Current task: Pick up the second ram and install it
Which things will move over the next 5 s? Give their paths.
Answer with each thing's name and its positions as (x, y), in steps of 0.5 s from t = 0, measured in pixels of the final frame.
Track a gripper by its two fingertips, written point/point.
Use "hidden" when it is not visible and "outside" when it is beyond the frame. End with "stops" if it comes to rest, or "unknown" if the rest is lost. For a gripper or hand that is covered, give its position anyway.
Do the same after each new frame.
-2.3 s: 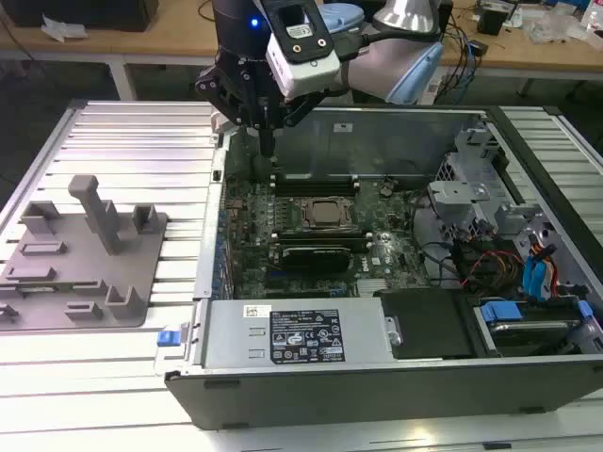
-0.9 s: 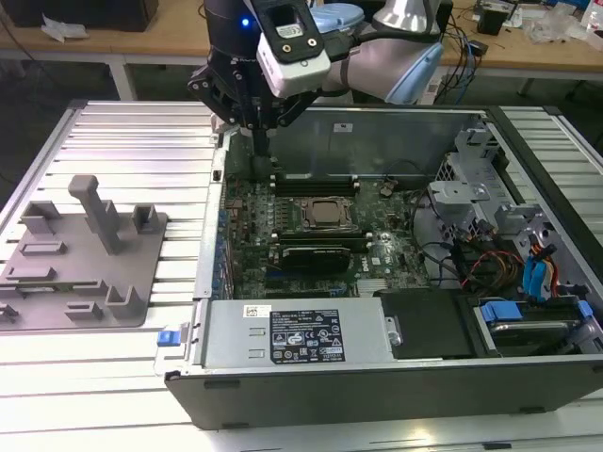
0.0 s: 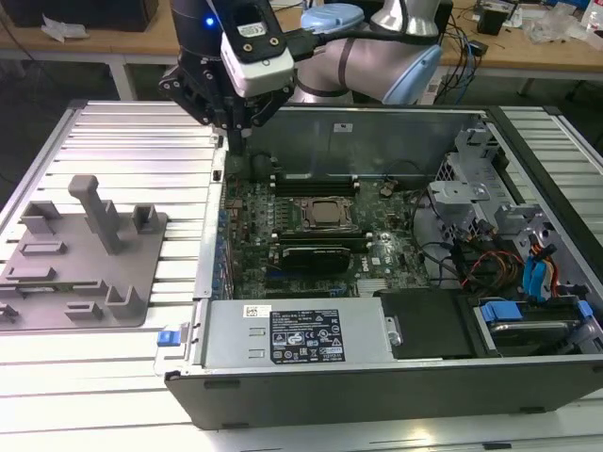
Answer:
gripper: (235, 168)/(235, 168) (215, 168)/(215, 168) (199, 168)/(199, 168) (186, 168)/(186, 168) (181, 168)/(181, 168) (174, 168)/(174, 168) (169, 168)/(169, 168) (159, 168)/(159, 168) (143, 168)/(143, 168) (126, 168)/(126, 168) (109, 168)/(109, 168)

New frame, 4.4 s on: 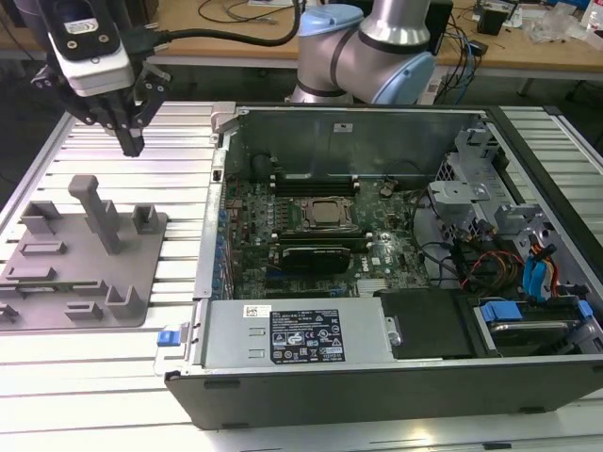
gripper: (130, 168)/(130, 168) (112, 168)/(112, 168) (99, 168)/(99, 168) (82, 167)/(82, 167) (52, 168)/(52, 168) (27, 170)/(27, 170) (7, 172)/(7, 172) outside outside outside (0, 224)/(0, 224)

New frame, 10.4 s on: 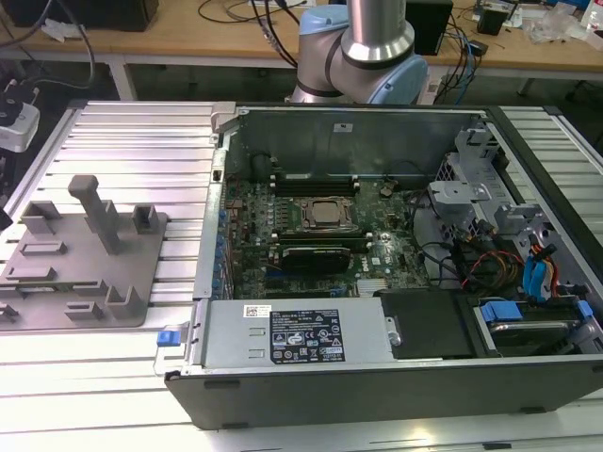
gripper: outside outside (0, 243)/(0, 243) (2, 246)/(2, 246) (3, 251)/(3, 251) (8, 268)/(8, 268) (11, 271)/(11, 271) (12, 271)/(12, 271) (16, 274)/(16, 274) (20, 279)/(20, 279) (22, 283)/(22, 283)

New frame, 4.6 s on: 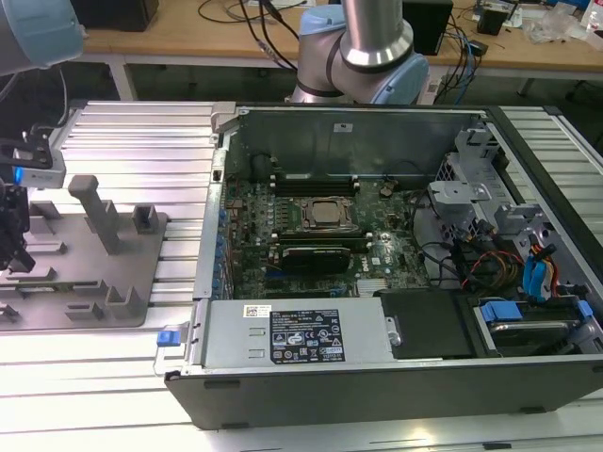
gripper: (20, 280)/(20, 280) (23, 284)/(23, 284) (25, 287)/(25, 287) (25, 287)/(25, 287) (28, 282)/(23, 294) (31, 288)/(26, 300) (33, 291)/(28, 303) (34, 289)/(29, 301) (32, 292)/(30, 298) stops

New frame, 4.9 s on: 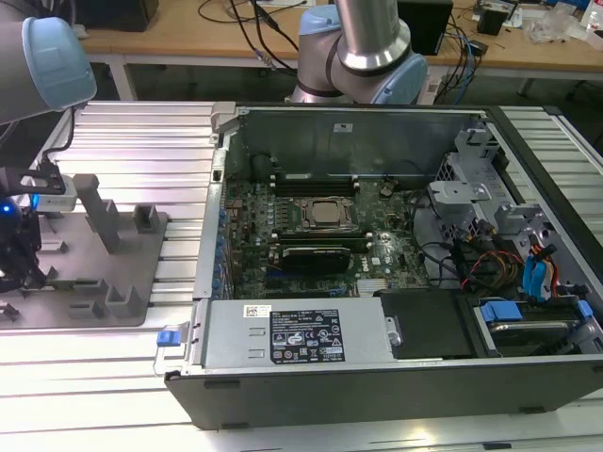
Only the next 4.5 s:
green RAM stick: (46, 285) (43, 281) (39, 276) (35, 271) (31, 267) (27, 262) (23, 256) (23, 256) (20, 253) (18, 250)
gripper: (31, 295)/(31, 295) (28, 291)/(28, 291) (23, 286)/(23, 286) (19, 281)/(19, 281) (13, 274)/(13, 274) (10, 271)/(10, 271) (6, 266)/(6, 266) (6, 266)/(6, 266) (3, 264)/(3, 264) (0, 260)/(0, 260)

